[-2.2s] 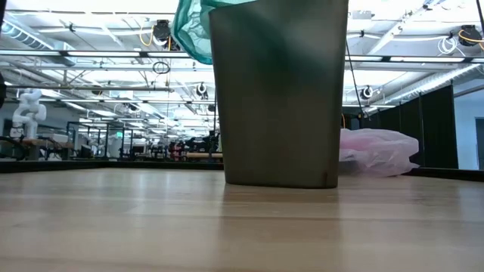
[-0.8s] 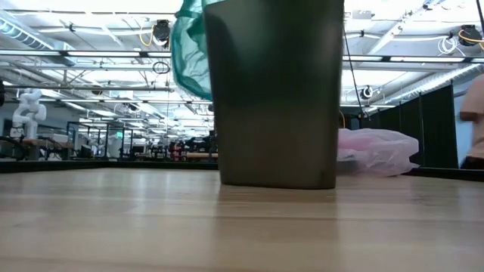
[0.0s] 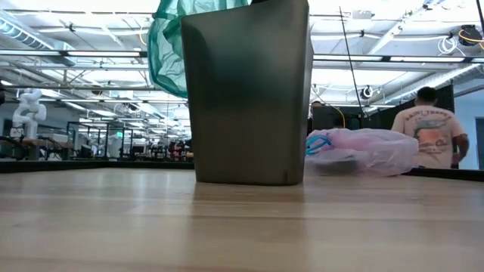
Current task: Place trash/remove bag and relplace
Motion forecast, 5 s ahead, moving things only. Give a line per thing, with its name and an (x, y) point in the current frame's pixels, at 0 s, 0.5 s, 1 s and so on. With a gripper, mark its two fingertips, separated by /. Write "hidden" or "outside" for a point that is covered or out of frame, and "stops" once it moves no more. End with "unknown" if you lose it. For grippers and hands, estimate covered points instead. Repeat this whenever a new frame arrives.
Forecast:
green trash bag: (212, 47) (209, 41) (212, 43) (214, 45) (218, 47) (223, 49) (226, 49) (226, 48) (227, 49) (226, 51) (225, 53)
robot's right gripper: (243, 37)/(243, 37) (217, 52)/(217, 52) (254, 93)/(254, 93) (264, 26)/(264, 26) (227, 56)/(227, 56) (275, 14)/(275, 14) outside outside outside (347, 34)/(347, 34) (318, 63)/(318, 63)

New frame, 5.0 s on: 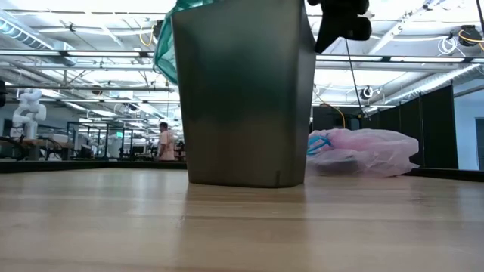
dark translucent trash bin: (245, 88) (236, 88) (226, 88) stops
green trash bag: (225, 53) (221, 52) (216, 52) (211, 54) (208, 55) (213, 52) (217, 49) (221, 49) stops
robot's left gripper: outside outside outside outside (250, 3)/(250, 3) outside outside outside outside outside outside
robot's right gripper: (318, 63)/(318, 63) (302, 50)/(302, 50) outside outside outside outside outside (235, 17)/(235, 17) (234, 24)/(234, 24) (234, 20)/(234, 20) (232, 6)/(232, 6)

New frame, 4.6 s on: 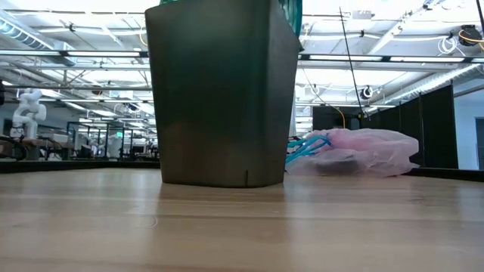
green trash bag: (225, 48) (224, 49) (225, 50) (224, 51) (226, 54) (228, 57) (229, 59) stops
robot's right gripper: (234, 18)/(234, 18) (232, 5)/(232, 5) outside outside (254, 4)/(254, 4) (267, 13)/(267, 13) (271, 10)/(271, 10) (272, 6)/(272, 6) (282, 10)/(282, 10) (300, 34)/(300, 34) (296, 42)/(296, 42)

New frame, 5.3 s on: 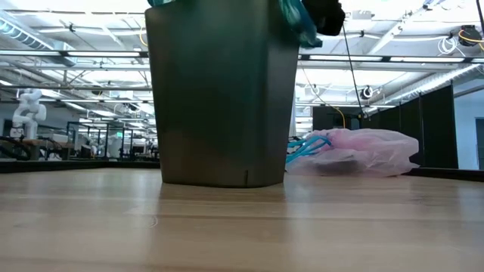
robot's left gripper: outside outside (219, 17)/(219, 17) (198, 18)/(198, 18) outside outside (185, 10)/(185, 10) outside (172, 29)/(172, 29) (157, 14)/(157, 14) (140, 15)/(140, 15)
robot's right gripper: (294, 45)/(294, 45) (294, 57)/(294, 57) (306, 84)/(306, 84) (313, 70)/(313, 70) (329, 20)/(329, 20) (291, 19)/(291, 19) (276, 52)/(276, 52) (277, 59)/(277, 59) (277, 59)/(277, 59) (278, 60)/(278, 60) (285, 67)/(285, 67)

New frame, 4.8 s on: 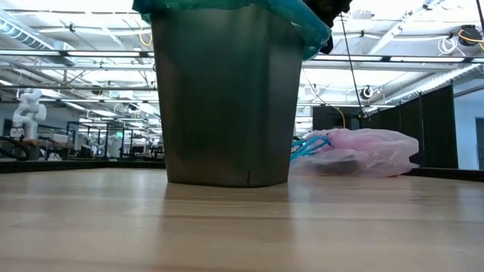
dark translucent trash bin: (228, 88) (228, 88) (228, 88) (228, 88) (228, 88) (228, 88) (216, 91) (211, 91) (204, 87) (194, 91) (194, 91)
green trash bag: (230, 66) (232, 70) (233, 70) (232, 69) (232, 69) (232, 67) (222, 71) (216, 71) (209, 68) (202, 71) (202, 71)
robot's left gripper: (150, 10)/(150, 10) (136, 33)/(136, 33) (136, 32)/(136, 32) outside (222, 23)/(222, 23) (216, 55)/(216, 55) (209, 66)/(209, 66) (201, 63)/(201, 63) (186, 62)/(186, 62) (172, 12)/(172, 12) (152, 22)/(152, 22)
robot's right gripper: (279, 60)/(279, 60) (295, 94)/(295, 94) (296, 89)/(296, 89) (294, 76)/(294, 76) (290, 73)/(290, 73) (291, 74)/(291, 74) (289, 78)/(289, 78) (277, 104)/(277, 104) stops

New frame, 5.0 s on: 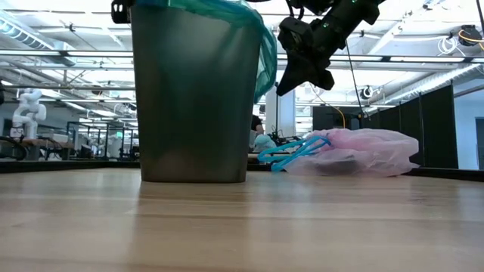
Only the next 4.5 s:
dark translucent trash bin: (194, 91) (194, 91) (196, 91) (211, 91) (222, 91) (234, 85) (236, 85) (234, 84) (222, 83) (225, 82)
green trash bag: (202, 71) (200, 71) (200, 72) (214, 76) (225, 77) (240, 68) (240, 68) (238, 68) (228, 66) (231, 64)
robot's left gripper: (152, 22)/(152, 22) outside (133, 35)/(133, 35) (148, 72)/(148, 72) (166, 89)/(166, 89) (172, 71)/(172, 71) (163, 25)/(163, 25) (183, 53)/(183, 53) (189, 75)/(189, 75) (193, 97)/(193, 97)
robot's right gripper: (276, 103)/(276, 103) (276, 102)/(276, 102) (276, 95)/(276, 95) (262, 72)/(262, 72) (267, 99)/(267, 99) (301, 89)/(301, 89) (308, 53)/(308, 53) (285, 58)/(285, 58) (285, 62)/(285, 62) (288, 67)/(288, 67)

